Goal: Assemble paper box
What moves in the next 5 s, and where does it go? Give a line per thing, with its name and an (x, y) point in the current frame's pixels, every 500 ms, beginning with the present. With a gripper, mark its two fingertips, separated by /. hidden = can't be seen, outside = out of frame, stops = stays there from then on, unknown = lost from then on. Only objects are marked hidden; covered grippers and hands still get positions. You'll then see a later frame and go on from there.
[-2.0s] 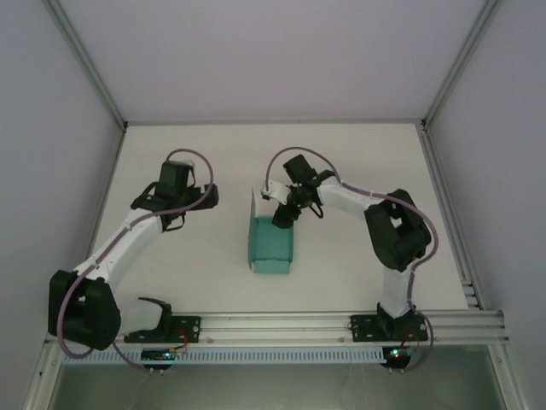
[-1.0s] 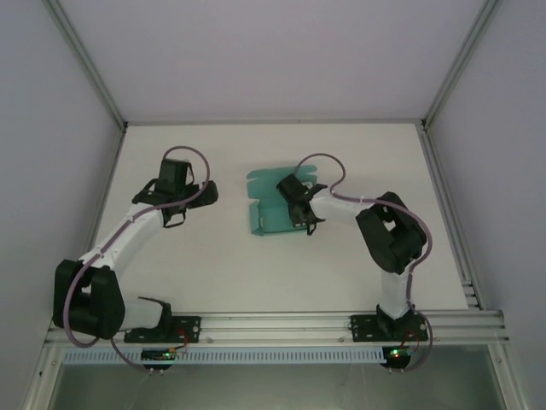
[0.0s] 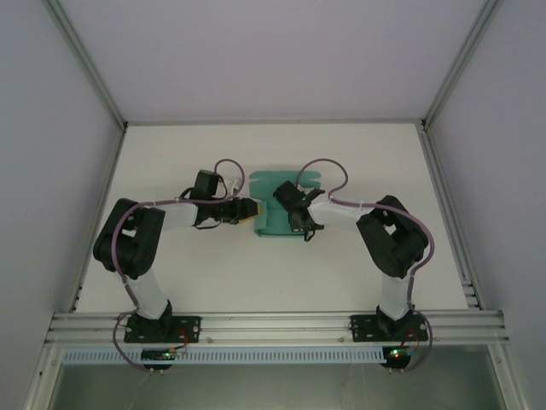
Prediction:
teal paper box: (286, 205) (288, 205) (289, 206) (291, 205) (294, 204) (294, 204) (294, 202) (294, 200) stops
robot's left gripper: (256, 212)/(263, 209) (260, 207)/(267, 206) (266, 210)/(271, 210) (263, 212)/(267, 212) (266, 204)/(268, 204) (266, 205)/(269, 206) (269, 206)/(271, 207) (270, 211)/(272, 211) (268, 212)/(270, 212) (263, 209)/(265, 209) (264, 209)/(266, 209)
robot's right gripper: (305, 220)/(308, 220) (305, 220)/(308, 220) (306, 221)/(309, 221) (306, 221)/(309, 221) (308, 221)/(310, 221) (306, 220)/(312, 220) (298, 207)/(315, 210) (304, 202)/(324, 207) (309, 217)/(321, 220) (306, 217)/(309, 218) (309, 218)/(310, 219)

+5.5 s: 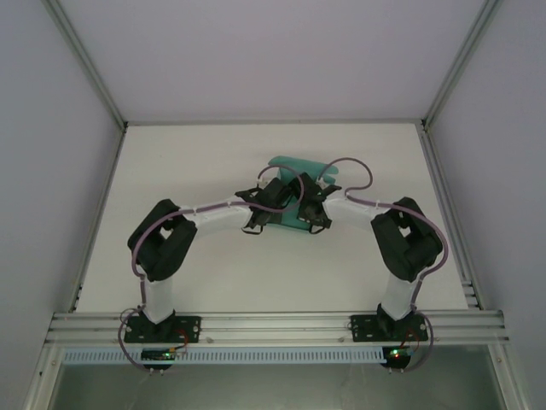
teal paper box: (298, 194) (294, 198) (294, 202) (299, 209) (299, 209) (296, 209) (290, 204) (288, 199) stops
robot's left gripper: (268, 207)/(270, 207) (267, 210)/(269, 211) (265, 213)/(272, 214) (262, 210)/(282, 213) (257, 203)/(285, 209) (259, 202)/(276, 206) (265, 203)/(277, 206) (251, 200)/(272, 202) (252, 201)/(262, 201) (261, 204)/(264, 205) (264, 199)/(267, 201)
robot's right gripper: (314, 214)/(315, 215) (302, 209)/(314, 211) (312, 203)/(340, 210) (326, 205)/(353, 213) (327, 206)/(354, 214) (320, 210)/(339, 207) (315, 202)/(316, 201) (312, 200)/(312, 200) stops

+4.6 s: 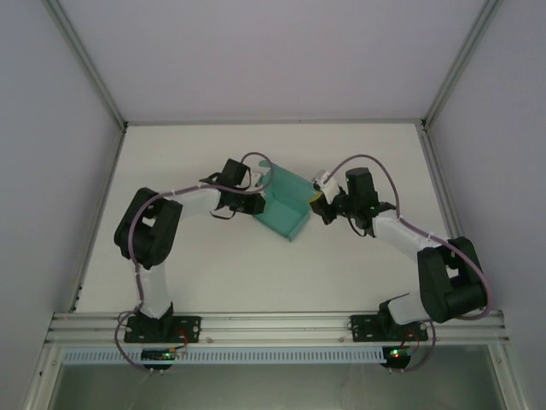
teal paper box: (286, 201) (286, 200) (287, 200) (284, 202) (280, 205) (277, 208) (277, 208) (279, 201) (281, 193) (284, 185) (283, 187)
robot's left gripper: (261, 203)/(265, 204) (265, 199)/(266, 199) (267, 199)/(267, 199) (247, 200)/(272, 210) (224, 192)/(253, 198) (224, 183)/(248, 189) (245, 182)/(258, 186) (253, 183)/(254, 183) (256, 182)/(257, 182) (260, 169)/(261, 169) (265, 164)/(265, 164)
robot's right gripper: (309, 199)/(309, 199) (310, 199)/(310, 199) (311, 198)/(311, 198) (305, 203)/(305, 203) (298, 199)/(299, 197) (304, 192)/(312, 176) (302, 191)/(313, 177) (306, 189)/(308, 186) (307, 187)/(308, 187) (302, 166)/(302, 166) (301, 163)/(301, 163)

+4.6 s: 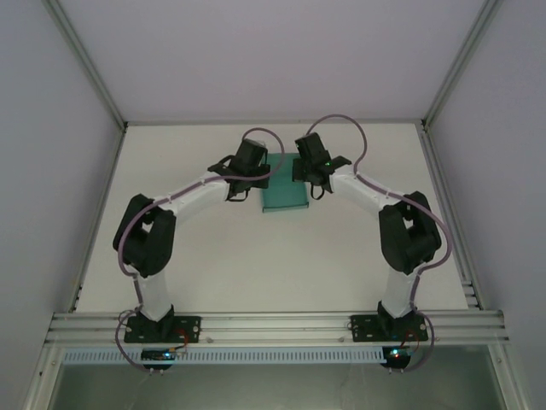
teal paper box: (284, 184) (282, 188) (280, 192) (279, 196) (277, 199) (274, 201) (274, 204) (271, 205) (268, 205) (277, 199) (304, 190)
robot's left gripper: (262, 169)/(262, 169) (265, 163)/(265, 163) (262, 178)/(262, 178) (253, 192)/(269, 194) (230, 173)/(258, 169) (246, 190)/(261, 182) (250, 196)/(261, 191) (251, 193)/(255, 191) (247, 193)/(249, 191) (247, 193)/(252, 189) (279, 168)/(299, 186)
robot's right gripper: (302, 166)/(302, 166) (301, 164)/(301, 164) (300, 178)/(300, 178) (298, 185)/(298, 185) (298, 189)/(298, 189) (295, 194)/(297, 194) (297, 222)/(317, 216) (298, 208)/(324, 205) (280, 195)/(297, 202) (275, 188)/(281, 193) (312, 178)/(318, 184)

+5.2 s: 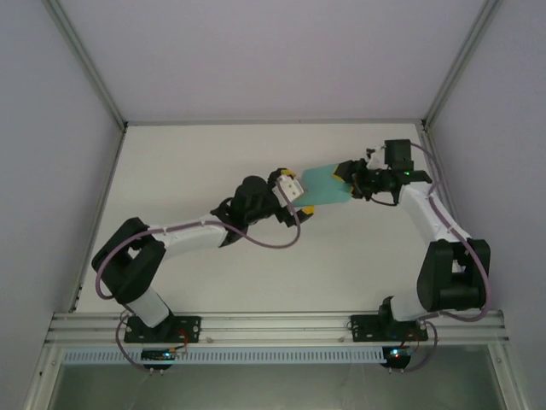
teal paper box: (324, 186) (324, 193) (325, 191) (300, 193) (283, 222) (282, 218) (281, 216) (281, 215) (282, 216) (279, 219) (277, 220)
robot's left gripper: (295, 173)/(313, 201) (301, 182)/(313, 206) (303, 187)/(309, 201) (278, 192)/(283, 204) (269, 217)/(272, 228) (267, 214)/(270, 224) (266, 211)/(269, 222) (266, 210)/(270, 220) (266, 209)/(270, 220) (262, 193)/(276, 218) (246, 194)/(264, 206)
robot's right gripper: (332, 174)/(338, 182) (333, 181)/(337, 192) (332, 179)/(338, 194) (342, 164)/(366, 160) (305, 197)/(322, 175) (306, 201)/(314, 191) (305, 198)/(305, 198) (303, 197)/(303, 197) (303, 201)/(303, 201) (301, 204)/(301, 204) (300, 204)/(300, 204)

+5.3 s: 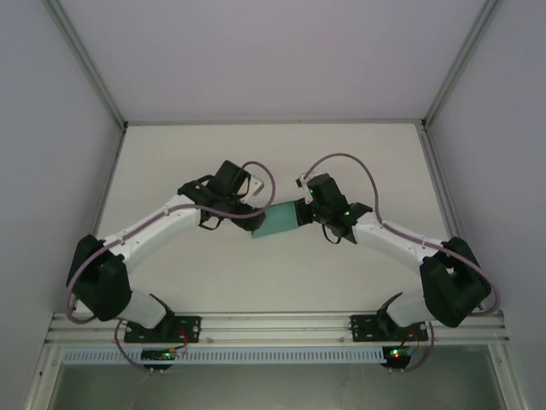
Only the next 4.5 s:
robot's left gripper: (238, 200)/(259, 214) (241, 207)/(249, 211) (244, 208)/(245, 208) (242, 209)/(242, 209) (243, 210)/(243, 210) (245, 216)/(246, 216) (248, 221)/(249, 221) (254, 216)/(254, 216) (247, 218)/(260, 223) (245, 206)/(264, 206)
robot's right gripper: (297, 203)/(297, 203) (297, 204)/(297, 204) (294, 206)/(294, 206) (292, 209)/(292, 209) (291, 210)/(291, 210) (293, 209)/(293, 209) (291, 215)/(302, 211) (295, 207)/(322, 201) (300, 213)/(318, 213) (301, 212)/(314, 213)

